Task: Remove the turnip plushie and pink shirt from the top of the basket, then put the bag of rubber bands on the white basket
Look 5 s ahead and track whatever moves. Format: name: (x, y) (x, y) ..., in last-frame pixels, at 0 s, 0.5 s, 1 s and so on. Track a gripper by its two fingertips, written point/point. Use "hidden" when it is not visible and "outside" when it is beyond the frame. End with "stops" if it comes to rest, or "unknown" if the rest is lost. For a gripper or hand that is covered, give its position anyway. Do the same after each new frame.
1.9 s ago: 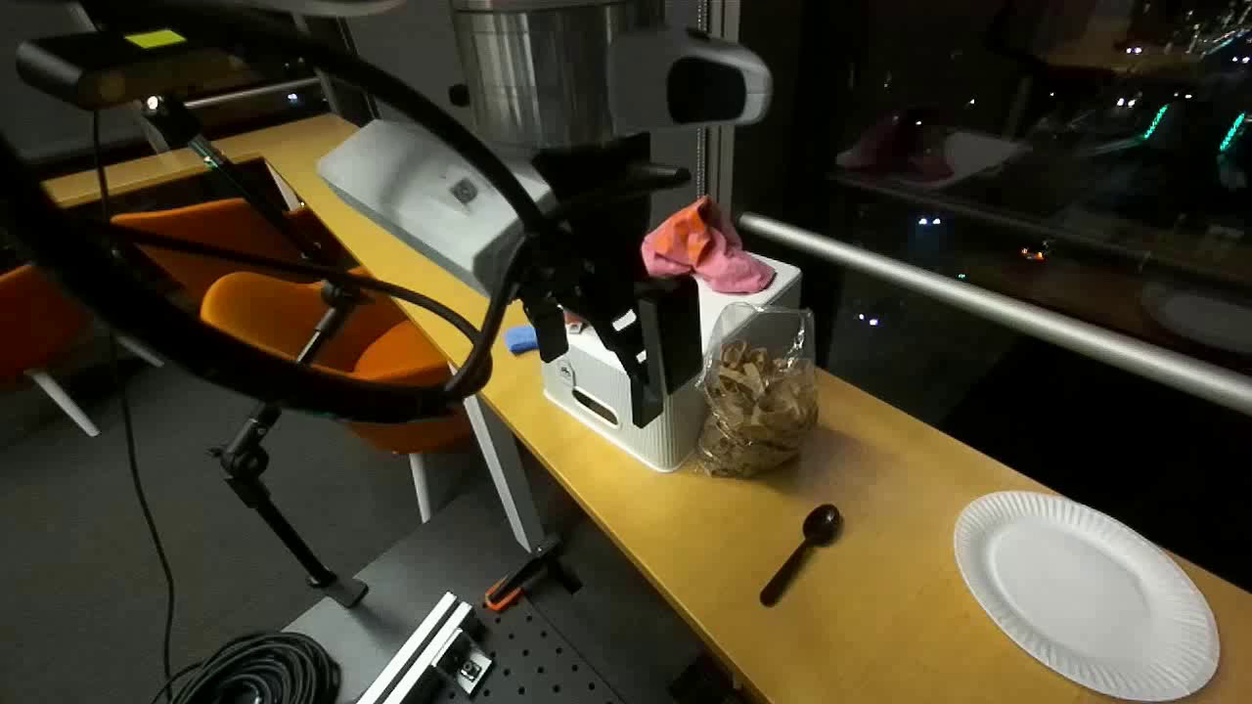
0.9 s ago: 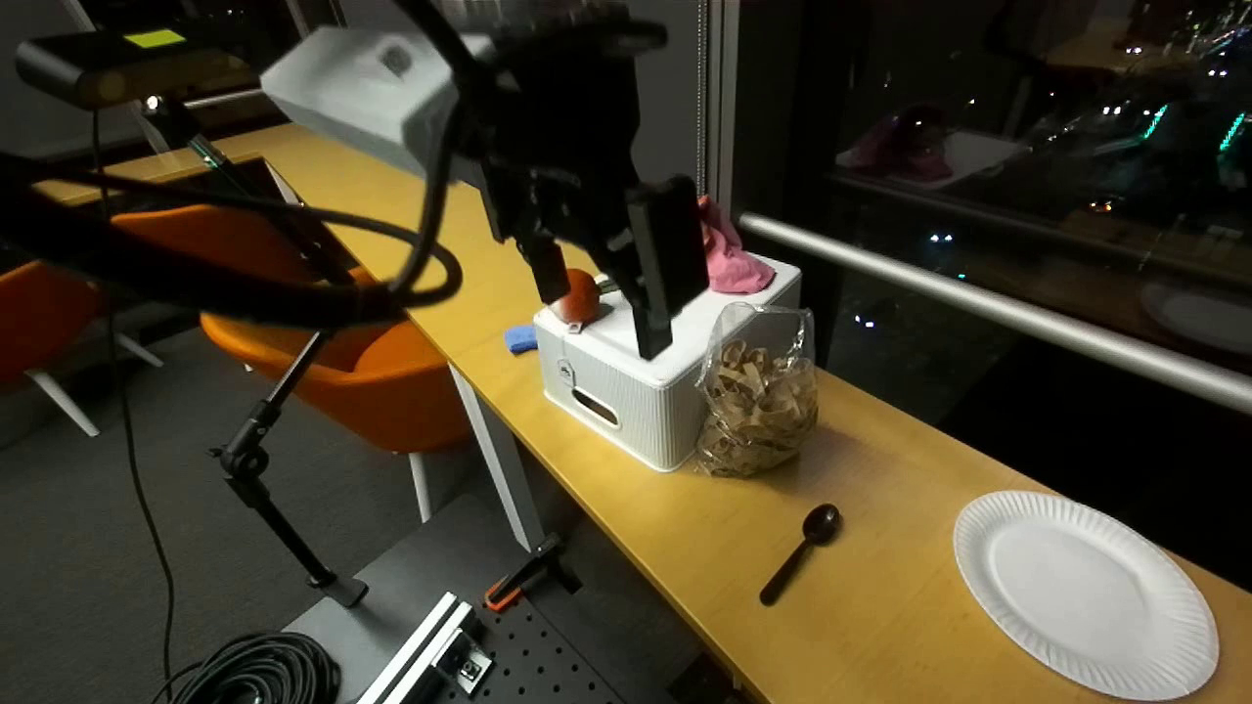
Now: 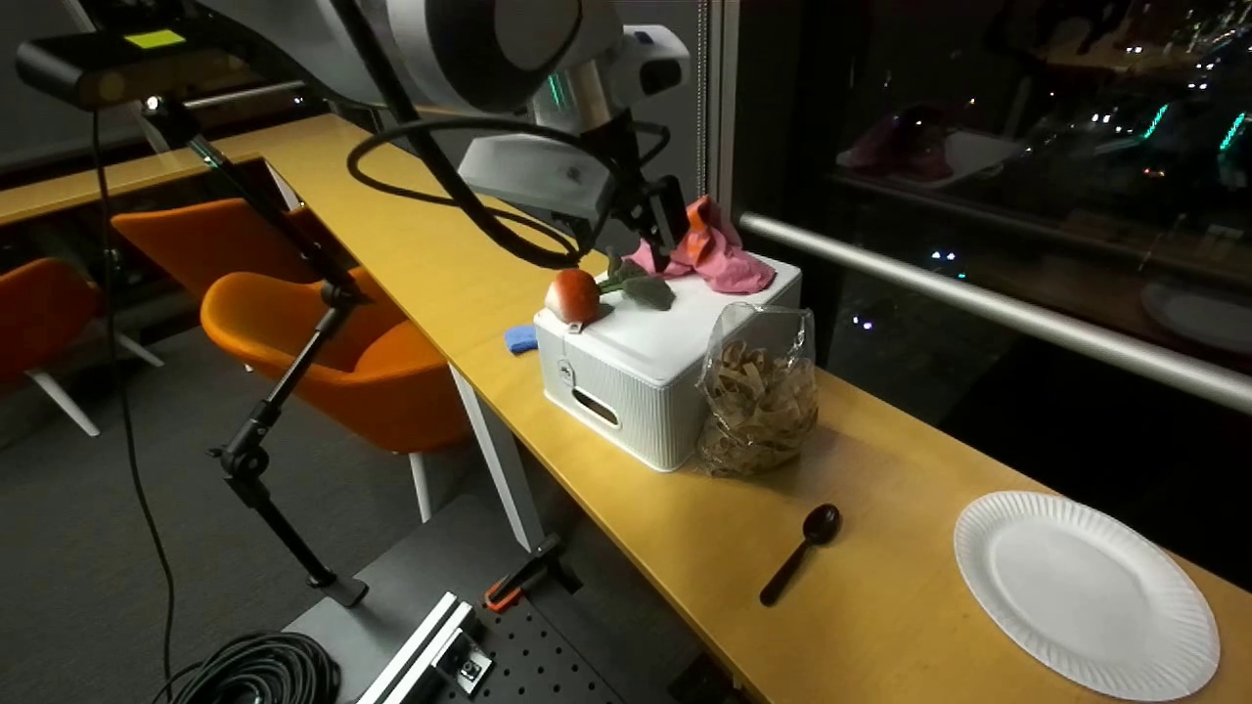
turnip plushie: (603, 293) (603, 293) (603, 293) (603, 293) (603, 293) (605, 294) (610, 291) (621, 244) (665, 172) (816, 161) (875, 293)
gripper: (662, 266)/(593, 251) (630, 250)/(566, 234) (618, 278)/(557, 260) (602, 295)/(543, 279) (610, 306)/(552, 292) (598, 307)/(568, 300) (591, 294)/(584, 292) (603, 240)/(596, 238) (642, 159)/(633, 158) (782, 141)/(772, 141) (839, 265)/(829, 263)

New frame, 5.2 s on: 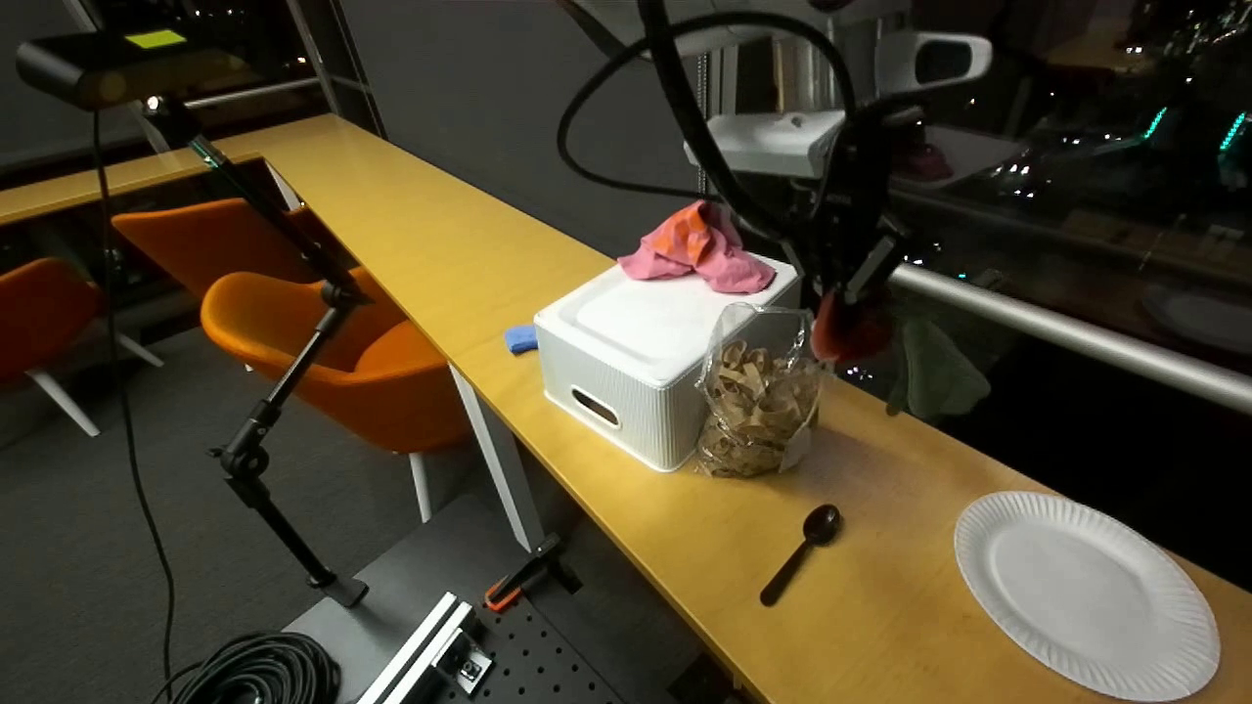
turnip plushie: (896, 350) (1017, 529) (1066, 598) (1018, 622) (971, 646) stops
gripper: (849, 322)/(840, 319) (957, 486)/(947, 479) (1006, 556)/(988, 543) (1046, 526)/(973, 477) (964, 303)/(870, 264) (808, 120)/(727, 111) (715, 177)/(650, 175) (746, 234)/(685, 239) (744, 232)/(688, 238) (735, 232)/(683, 237) (717, 234)/(695, 236)

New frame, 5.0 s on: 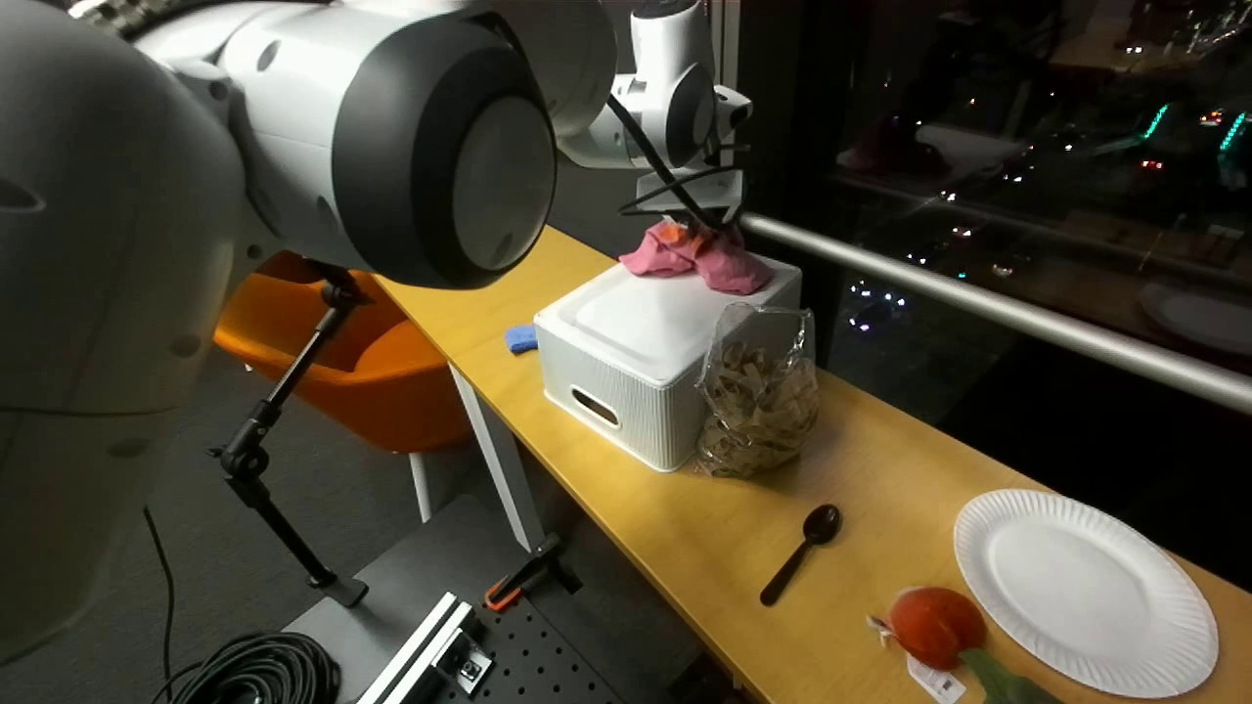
pink and orange shirt: (696, 256) (696, 251) (698, 230) (740, 161) (810, 147) (920, 250) (1014, 406) (1026, 547) (994, 600) stops
gripper: (717, 234)/(695, 236) (704, 227)/(702, 227) (706, 196)/(704, 196) (746, 94)/(744, 95) (810, 47)/(807, 49) (932, 141)/(927, 142) (1043, 331)/(1038, 330) (1065, 482)/(1055, 477) (1088, 510)/(1016, 470) (974, 364)/(890, 323) (846, 261)/(785, 240)

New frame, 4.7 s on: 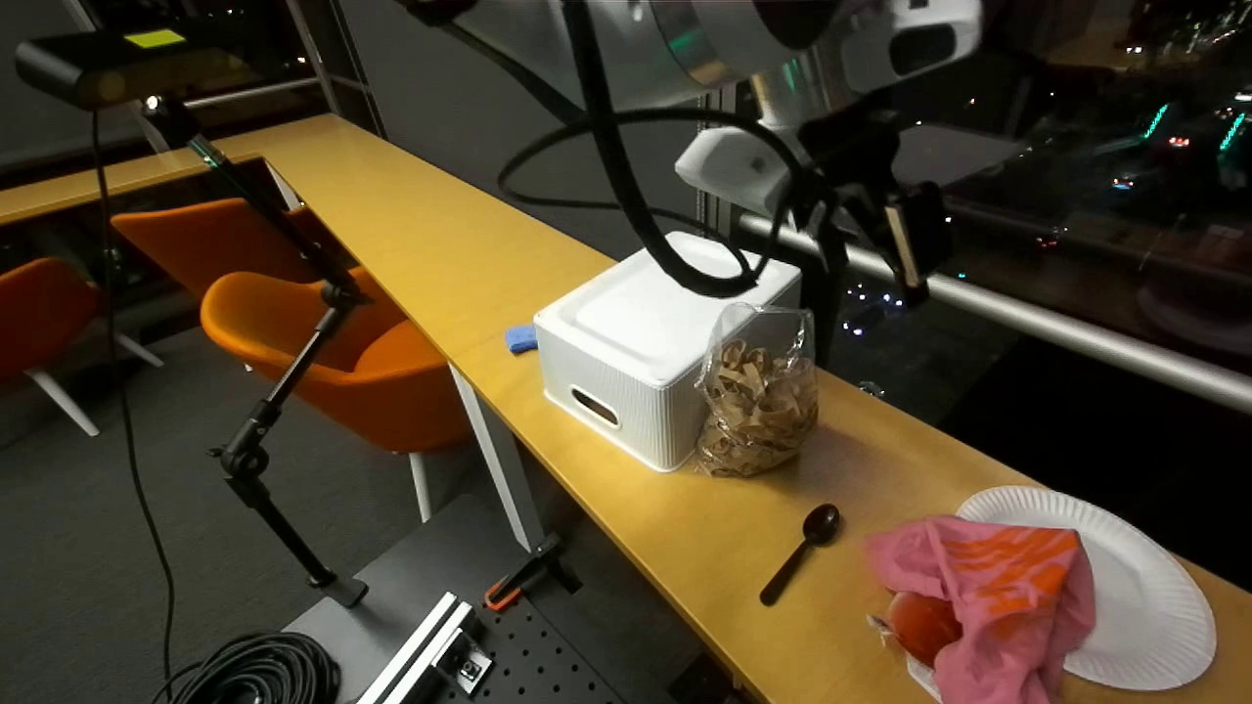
gripper: (919, 304)/(845, 271) (819, 257)/(763, 240) (759, 282)/(712, 266) (761, 303)/(717, 288) (755, 329)/(712, 313) (760, 341)/(717, 324) (776, 352)/(730, 337) (785, 349)/(737, 333) (743, 304)/(697, 291) (739, 332)/(694, 318) (739, 352)/(717, 344)

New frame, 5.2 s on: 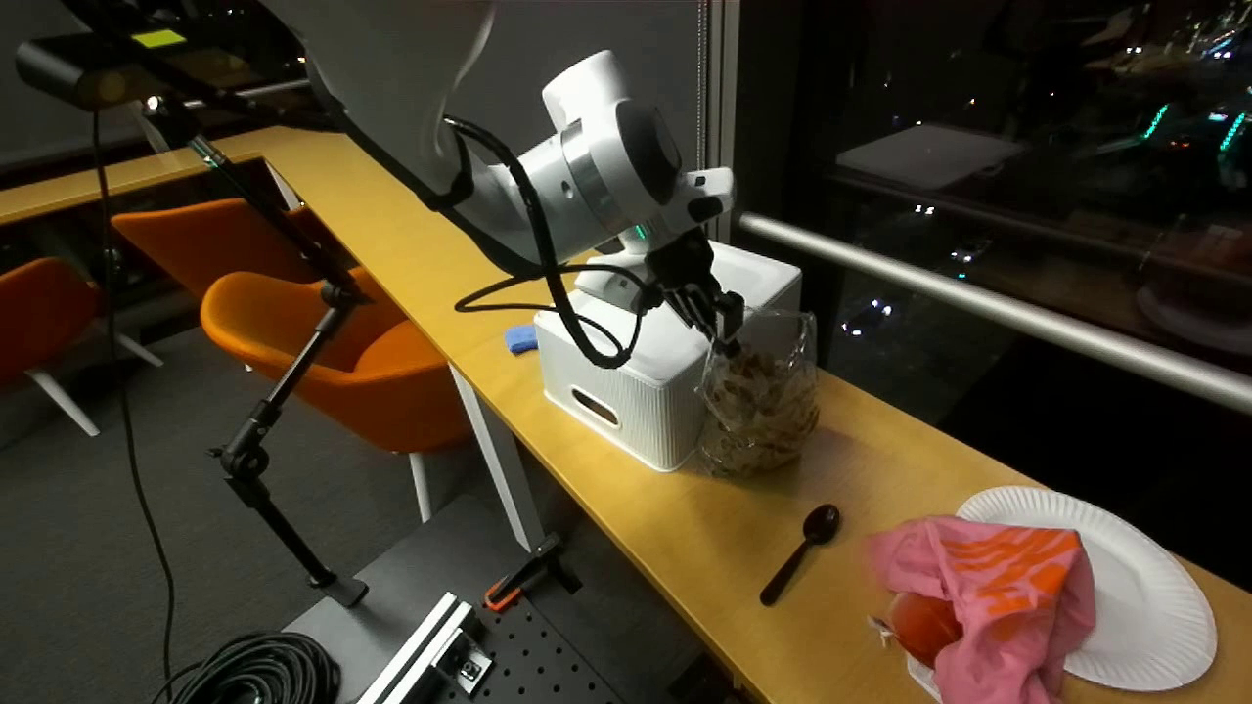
clear bag of rubber bands: (759, 397) (764, 399) (770, 405) (770, 408) (786, 390) (813, 320) (802, 262) (758, 222) (709, 205) (690, 214) (682, 223)
gripper: (736, 353)/(725, 348) (740, 355)/(740, 355) (757, 351)/(756, 351) (771, 337)/(770, 337) (790, 318)/(789, 318) (817, 237)/(817, 237) (801, 140)/(801, 140) (748, 118)/(747, 118) (695, 118)/(694, 118) (667, 137)/(667, 137) (691, 152)/(690, 152)

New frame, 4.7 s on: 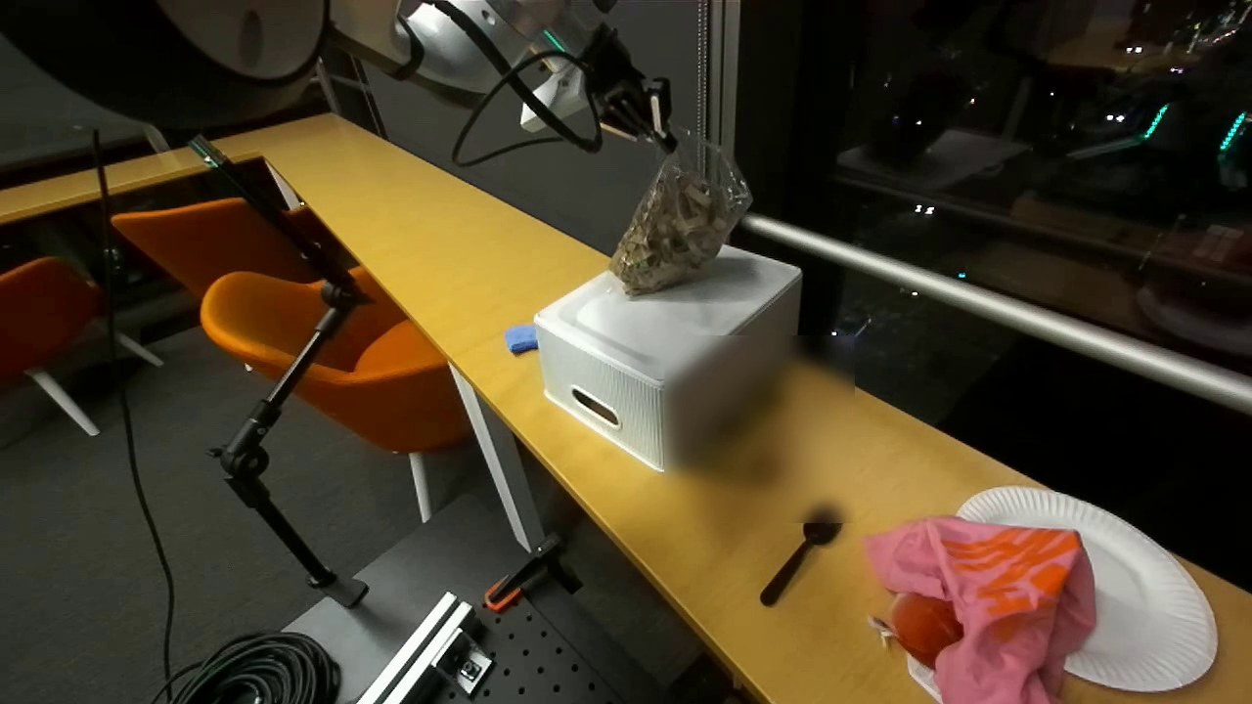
clear bag of rubber bands: (681, 219) (684, 227) (686, 236) (691, 240) (706, 226) (746, 222) (738, 220) (713, 221) (707, 225) (702, 225) (694, 221)
gripper: (675, 145)/(674, 145) (701, 171)/(701, 171) (680, 214)/(680, 214) (686, 189)/(685, 189) (718, 152)/(718, 153) (747, 136)/(747, 136) (723, 142)/(723, 142) (672, 157)/(671, 157) (657, 184)/(657, 184) (646, 180)/(646, 180) (636, 169)/(636, 170)

